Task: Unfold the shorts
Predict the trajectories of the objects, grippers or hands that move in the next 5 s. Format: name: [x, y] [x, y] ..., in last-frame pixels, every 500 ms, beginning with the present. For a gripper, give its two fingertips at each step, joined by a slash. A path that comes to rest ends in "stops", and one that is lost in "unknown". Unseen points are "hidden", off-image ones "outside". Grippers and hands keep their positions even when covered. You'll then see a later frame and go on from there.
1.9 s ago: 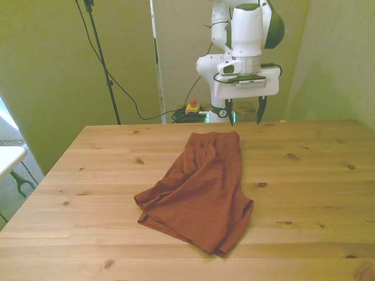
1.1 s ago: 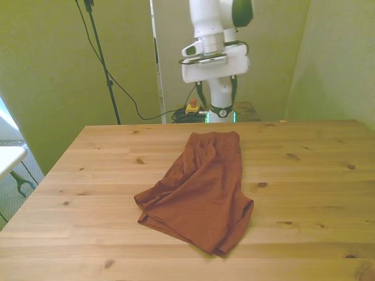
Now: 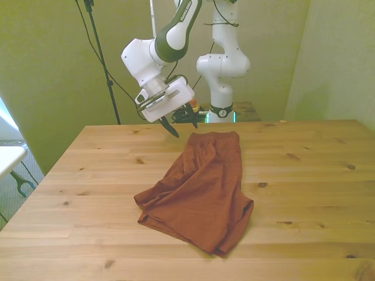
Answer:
rust-brown shorts: [203, 194] [203, 194] [203, 194] [203, 194] [204, 193] [204, 193] [206, 192] [208, 192] [210, 190] stops
gripper: [179, 135]/[196, 127] [186, 136]/[203, 126] [191, 136]/[201, 130] [195, 134]/[197, 132] [201, 128]/[201, 128] [228, 122]/[228, 122] [244, 121]/[244, 121] [259, 124]/[259, 124] [273, 129]/[276, 126] [259, 141]/[272, 133] [191, 154]/[219, 153]

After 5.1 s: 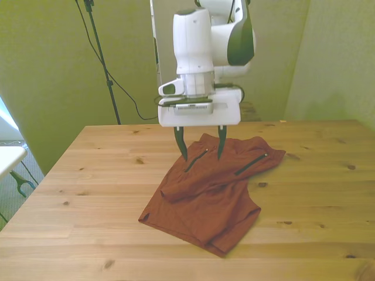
rust-brown shorts: [212, 191] [212, 191] [212, 191] [211, 191] [210, 191] [208, 190] [208, 190] [209, 190] [221, 191] [238, 200] [246, 202]
gripper: [184, 162]/[213, 164] [167, 175]/[192, 188] [159, 182]/[182, 196] [159, 186]/[182, 200] [164, 190]/[178, 197] [169, 193]/[175, 196] [191, 201]/[191, 201] [233, 202]/[233, 202] [287, 215]/[287, 215] [334, 219]/[334, 219] [352, 216]/[352, 216]

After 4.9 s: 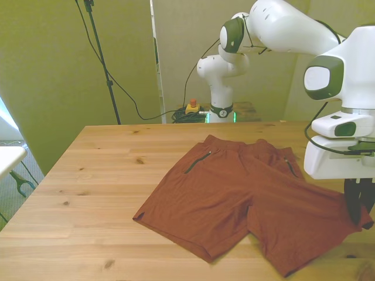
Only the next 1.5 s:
gripper: [353, 216]/[353, 216] [350, 215]/[357, 215] [325, 201]/[347, 201] [282, 140]/[315, 138]

